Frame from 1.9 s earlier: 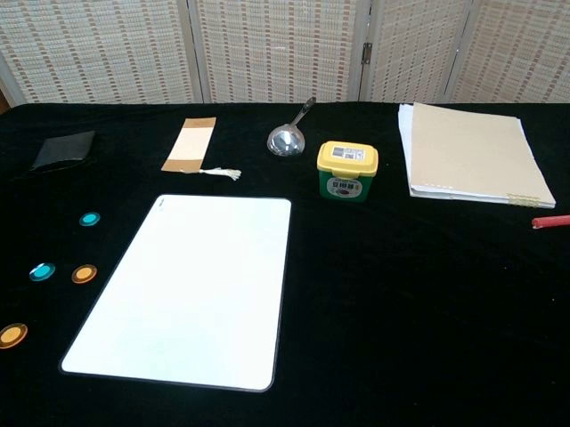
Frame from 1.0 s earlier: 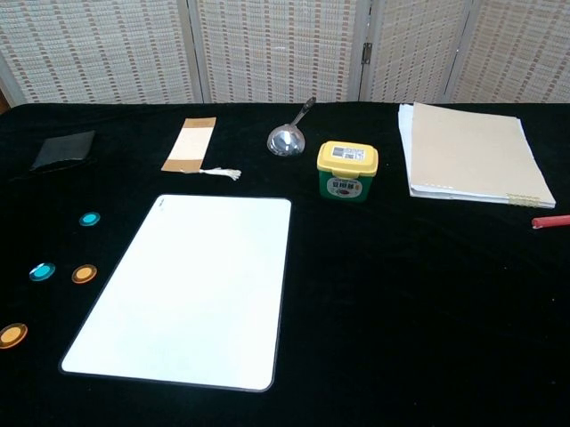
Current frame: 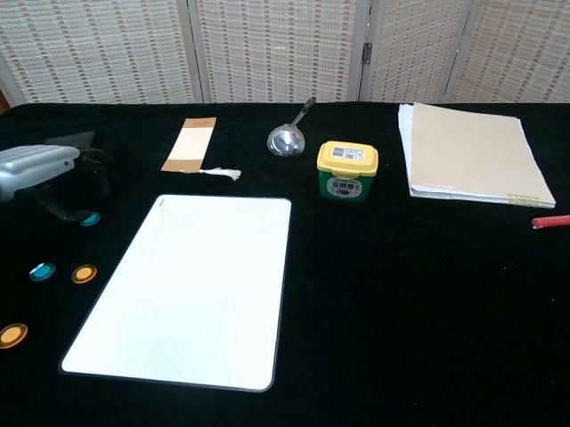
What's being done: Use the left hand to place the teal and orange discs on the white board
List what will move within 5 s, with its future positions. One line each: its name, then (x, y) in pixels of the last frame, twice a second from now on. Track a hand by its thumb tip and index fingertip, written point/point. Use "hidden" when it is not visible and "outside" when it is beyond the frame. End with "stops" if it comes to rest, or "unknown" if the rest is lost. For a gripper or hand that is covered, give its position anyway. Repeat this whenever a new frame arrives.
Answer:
teal disc: (89, 219) (89, 219) (89, 219) (88, 218) (114, 213) (160, 214) (178, 227) stops
robot hand: (89, 214)/(106, 194) (83, 225)/(98, 210) (85, 228)/(98, 212) (84, 228)/(96, 212) (110, 223)/(123, 207) (152, 223)/(168, 204) (139, 233)/(163, 204) (67, 252)/(89, 228) (40, 281)/(63, 257) (35, 284)/(55, 262) (42, 276)/(59, 257)

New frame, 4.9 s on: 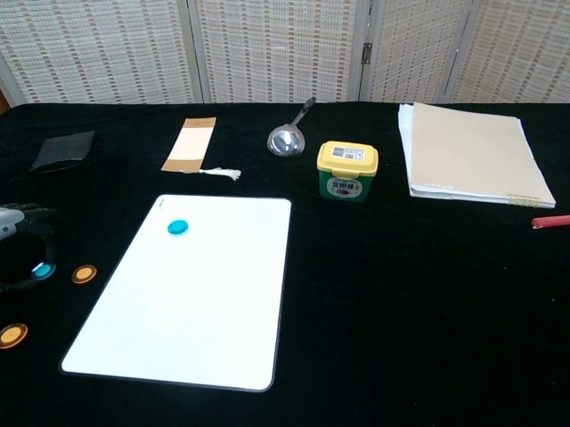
teal disc: (43, 270) (80, 239) (147, 219) (199, 218) (213, 226) (215, 233) stops
orange disc: (84, 274) (84, 274) (84, 274) (84, 274) (84, 274) (84, 274) (84, 274) (84, 274) (84, 274) (83, 273) (122, 266)
robot hand: (35, 282)/(52, 263) (74, 251)/(89, 232) (141, 230)/(155, 212) (193, 229)/(207, 211) (200, 230)/(218, 208) (177, 231)/(200, 205) (102, 259)/(125, 236) (75, 286)/(99, 264) (76, 286)/(99, 265) (77, 285)/(96, 264) (118, 280)/(135, 260)

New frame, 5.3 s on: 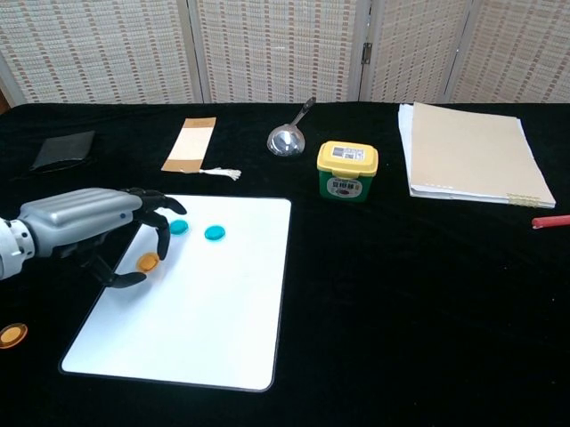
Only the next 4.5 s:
orange disc: (148, 262) (155, 274) stops
orange disc: (12, 335) (12, 335) (12, 335) (12, 335) (12, 335) (11, 334) (18, 323) (93, 284) (191, 265) (210, 277)
robot hand: (144, 277)/(161, 258) (132, 272)/(165, 237) (45, 295)/(75, 266) (3, 332)/(30, 302) (1, 351)/(31, 323) (2, 350)/(28, 322) (10, 339)/(35, 312) (85, 300)/(109, 276) (185, 279)/(205, 259) (198, 283)/(225, 259)

